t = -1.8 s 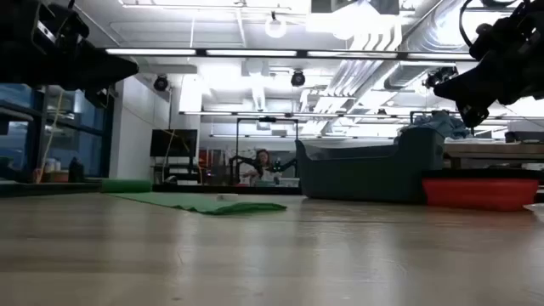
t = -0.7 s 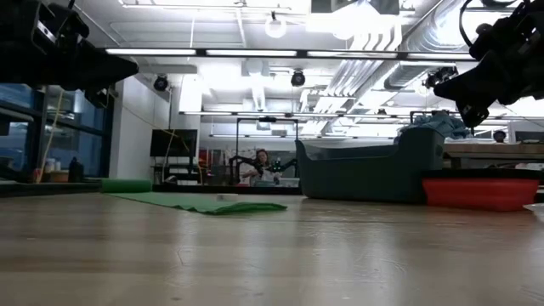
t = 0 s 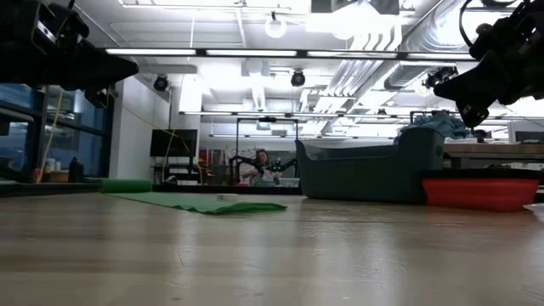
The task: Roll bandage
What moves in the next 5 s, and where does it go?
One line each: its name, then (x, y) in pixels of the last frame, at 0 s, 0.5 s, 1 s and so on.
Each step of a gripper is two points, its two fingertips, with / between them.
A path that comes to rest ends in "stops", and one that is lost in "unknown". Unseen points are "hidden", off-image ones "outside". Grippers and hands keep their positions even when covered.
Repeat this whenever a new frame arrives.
robot's left gripper: (138, 69)/(138, 69) (138, 69)/(138, 69) (138, 69)/(138, 69) (138, 67)/(138, 67) (140, 21)/(140, 21) (181, 95)/(181, 95) (165, 144)/(165, 144) (132, 159)/(132, 159) (126, 170)/(126, 170) (132, 177)/(132, 177) (130, 178)/(130, 178)

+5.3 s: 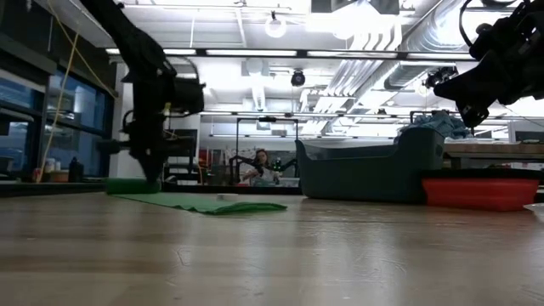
robot's left gripper: (153, 183)/(153, 183) (138, 165)/(138, 165) (147, 186)/(147, 186) (179, 170)/(179, 170) (160, 165)/(160, 165) (172, 184)/(172, 184) (161, 178)/(161, 178) (163, 172)/(163, 172) (192, 164)/(192, 164) (209, 143)/(209, 143) (164, 162)/(164, 162)
robot's right gripper: (434, 94)/(434, 94) (434, 93)/(434, 93) (434, 94)/(434, 94) (434, 94)/(434, 94) (434, 93)/(434, 93) (434, 93)/(434, 93) (434, 93)/(434, 93) (434, 93)/(434, 93) (427, 84)/(427, 84) (385, 43)/(385, 43) (271, 142)/(271, 142)

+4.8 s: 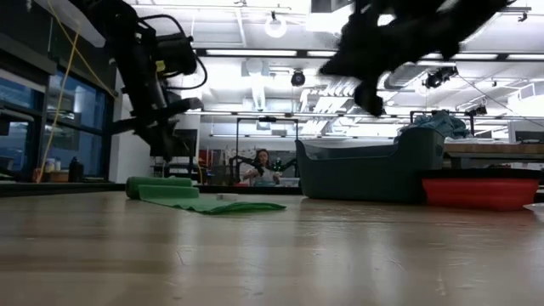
green bandage roll: (189, 197) (191, 198) (193, 198) (194, 198) (195, 198) (198, 197) (202, 197) (202, 197) (204, 198) (214, 197) (217, 197)
robot's left gripper: (169, 161)/(169, 161) (165, 162)/(165, 162) (158, 178)/(158, 178) (161, 179)/(161, 179) (158, 184)/(158, 184) (168, 183)/(168, 183) (179, 155)/(179, 155) (172, 185)/(172, 185) (171, 189)/(171, 189) (227, 126)/(227, 126) (198, 142)/(198, 142)
robot's right gripper: (312, 84)/(312, 84) (214, 162)/(214, 162) (241, 210)/(241, 210) (247, 215)/(247, 215) (250, 217)/(250, 217) (250, 218)/(250, 218) (253, 206)/(253, 206) (254, 160)/(254, 160) (295, 116)/(295, 116) (331, 69)/(331, 69) (246, 170)/(246, 170)

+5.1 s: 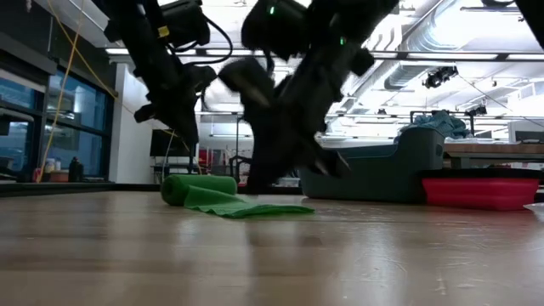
green bandage roll: (218, 197) (226, 199) (233, 199) (245, 199) (256, 199) (257, 199) (258, 199) (258, 199) (258, 199) (258, 199) (288, 198)
robot's left gripper: (196, 143)/(196, 143) (190, 148)/(190, 148) (189, 187)/(189, 187) (204, 195)/(204, 195) (250, 118)/(250, 118) (235, 151)/(235, 151) (223, 174)/(223, 174) (220, 184)/(220, 184) (221, 185)/(221, 185) (220, 197)/(220, 197) (264, 109)/(264, 109)
robot's right gripper: (249, 196)/(249, 196) (283, 223)/(283, 223) (293, 228)/(293, 228) (295, 229)/(295, 229) (298, 220)/(298, 220) (318, 212)/(318, 212) (313, 185)/(313, 185) (333, 209)/(333, 209) (335, 219)/(335, 219) (334, 222)/(334, 222) (328, 220)/(328, 220)

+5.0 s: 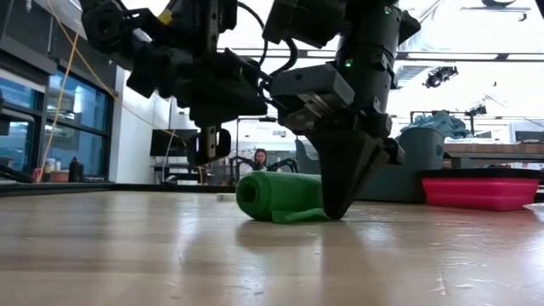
green bandage roll: (288, 198) (286, 198) (286, 198) (296, 197) (306, 197) (310, 197) (304, 197) (299, 198) stops
clear plastic bag: (538, 209) (538, 209) (538, 209) (538, 209) (538, 209) (538, 209) (538, 209) (534, 204) (512, 178) (489, 152) (454, 127)
robot's left gripper: (264, 109)/(264, 109) (271, 120)/(271, 120) (248, 176)/(248, 176) (263, 198)/(263, 198) (290, 170)/(290, 170) outside (295, 12)/(295, 12) (288, 24)/(290, 15) (281, 23)/(286, 2) (283, 29)/(288, 10) (255, 9)/outside
robot's right gripper: (328, 220)/(328, 220) (338, 187)/(338, 187) (388, 132)/(388, 132) (400, 83)/(400, 83) (417, 62)/(417, 62) (451, 19)/(451, 19) outside outside outside outside (385, 11)/(385, 11)

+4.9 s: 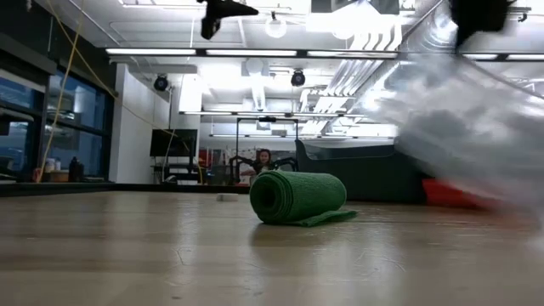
clear plastic bag: (472, 132) (381, 108) (291, 85) (286, 80) (282, 76) (277, 68) (272, 45) (271, 14) (262, 9) hidden hidden
robot's left gripper: (258, 11)/outside outside (267, 44)/(274, 21) (263, 69)/(275, 42) (265, 75)/(277, 49) (267, 70)/(275, 44) (270, 48)/(266, 29) (275, 28)/(262, 34) outside outside outside
robot's right gripper: (441, 57)/(441, 57) outside (292, 28)/(292, 28) (295, 48)/(295, 48) (288, 56)/(288, 56) (270, 9)/(270, 9) outside outside outside outside outside

